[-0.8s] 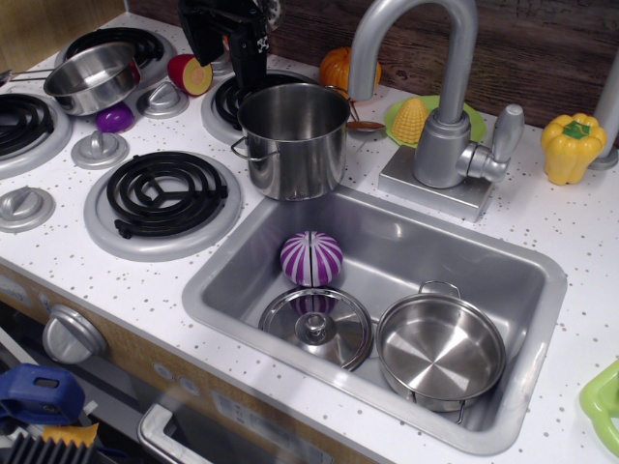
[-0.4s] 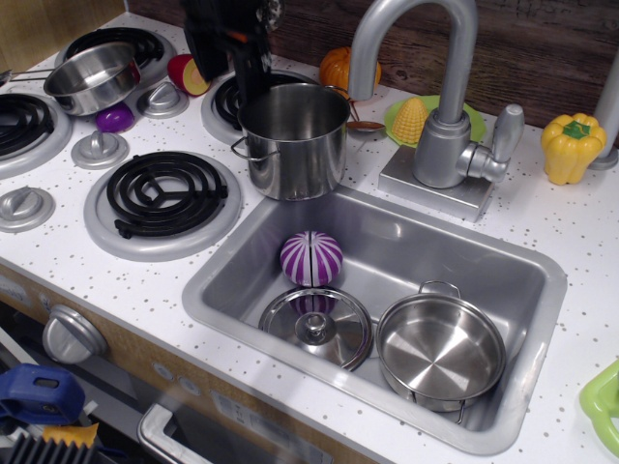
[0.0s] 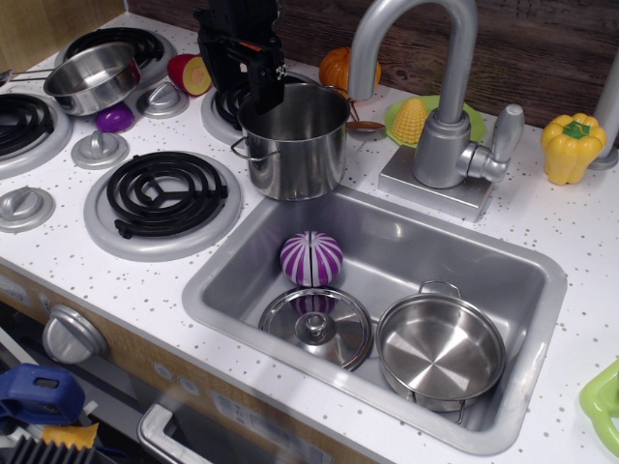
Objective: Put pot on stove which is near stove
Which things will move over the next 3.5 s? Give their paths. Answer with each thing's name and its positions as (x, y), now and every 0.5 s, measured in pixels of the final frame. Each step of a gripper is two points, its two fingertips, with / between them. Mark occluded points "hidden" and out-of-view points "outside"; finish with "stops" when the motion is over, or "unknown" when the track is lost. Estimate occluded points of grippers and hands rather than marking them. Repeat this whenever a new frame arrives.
tall steel pot: (295, 140) (295, 140) (295, 140) (297, 141) (288, 133) (244, 139) (199, 144) (163, 148)
black gripper: (223, 90)/(267, 111) (231, 95)/(274, 112) (237, 104)/(280, 119) (249, 123)/(267, 132) (240, 118)/(252, 123) (195, 122)/(207, 127) (149, 126)/(162, 131) (113, 130)/(126, 134)

